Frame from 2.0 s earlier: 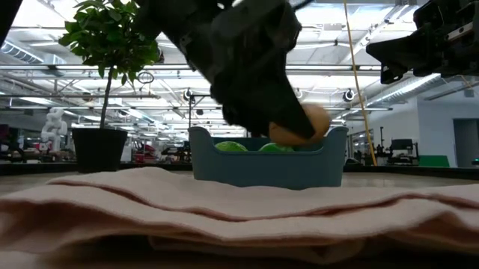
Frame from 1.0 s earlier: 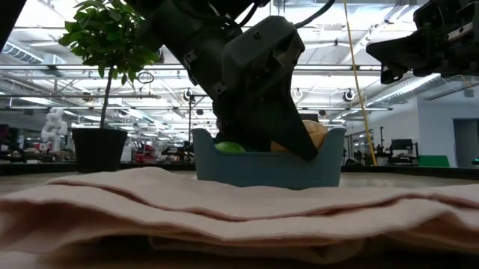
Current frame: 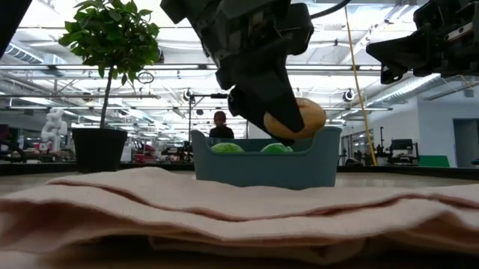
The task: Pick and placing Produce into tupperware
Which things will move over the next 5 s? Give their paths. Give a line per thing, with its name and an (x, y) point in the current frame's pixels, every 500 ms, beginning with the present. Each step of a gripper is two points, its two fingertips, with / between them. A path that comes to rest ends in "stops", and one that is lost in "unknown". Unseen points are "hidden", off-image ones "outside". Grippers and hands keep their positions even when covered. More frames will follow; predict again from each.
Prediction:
tan potato: (295, 119) (293, 120) (292, 123) (290, 131) (289, 139) (292, 145) (298, 147) (305, 149) (309, 151) stops
robot's left gripper: (293, 141)/(300, 129) (283, 145)/(288, 134) (289, 142)/(294, 133) (288, 148)/(294, 140) (286, 165)/(291, 160) (288, 164)/(292, 159) (291, 163)/(297, 155) (290, 164)/(297, 155) (292, 150)/(297, 138) (256, 120)/(253, 117) (237, 92)/(237, 92)

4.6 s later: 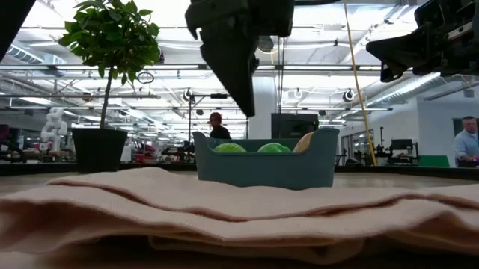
tan potato: (309, 151) (309, 151) (309, 151) (309, 151) (309, 151) (309, 151) (310, 151) (314, 151) (324, 152) (332, 152) (335, 158)
blue plastic bin: (266, 161) (266, 161) (266, 161) (266, 161) (266, 161) (266, 161) (266, 161) (269, 161) (278, 161) (285, 161) (292, 160)
light green vegetable: (229, 156) (229, 156) (229, 156) (229, 156) (229, 156) (229, 156) (229, 156) (230, 156) (235, 156) (240, 156) (250, 155)
green pepper: (274, 158) (274, 158) (274, 158) (274, 158) (274, 158) (274, 158) (274, 158) (276, 158) (281, 158) (285, 158) (288, 157)
robot's left gripper: (251, 117)/(249, 115) (228, 100)/(228, 100) (196, 145)/(196, 145) (195, 142)/(195, 142) (193, 142)/(193, 142) (193, 138)/(193, 138) (199, 151)/(199, 151) (205, 151)/(205, 151) (206, 144)/(206, 144) (210, 136)/(210, 136) (210, 144)/(210, 143)
robot's right gripper: (368, 50)/(368, 50) (368, 52)/(368, 52) (365, 61)/(365, 61) (367, 88)/(367, 88) (382, 103)/(382, 103) (371, 124)/(371, 124) (368, 134)/(368, 134) (366, 136)/(366, 136) (365, 136)/(365, 136) (359, 136)/(359, 136) (358, 137)/(358, 137)

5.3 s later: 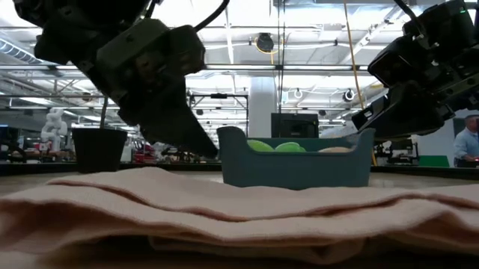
robot's left gripper: (219, 154)/(220, 154) (219, 161)/(219, 161) (224, 162)/(224, 162) (223, 162)/(223, 161) (221, 164)/(221, 163) (202, 168)/(202, 168) (173, 118)/(173, 118) (157, 63)/(157, 63) (123, 54)/(123, 54) (112, 40)/(112, 40) (99, 43)/(99, 43)
robot's right gripper: (359, 137)/(359, 137) (357, 137)/(357, 137) (357, 134)/(357, 134) (357, 135)/(357, 135) (358, 137)/(358, 137) (359, 140)/(359, 140) (370, 116)/(370, 116) (365, 86)/(365, 86) (368, 57)/(368, 57) (369, 45)/(369, 45) (370, 46)/(370, 46)

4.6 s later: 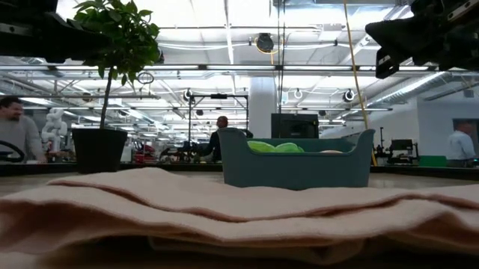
robot's left gripper: (110, 41)/(109, 41) (97, 44)/(97, 44) (95, 54)/(95, 54) stops

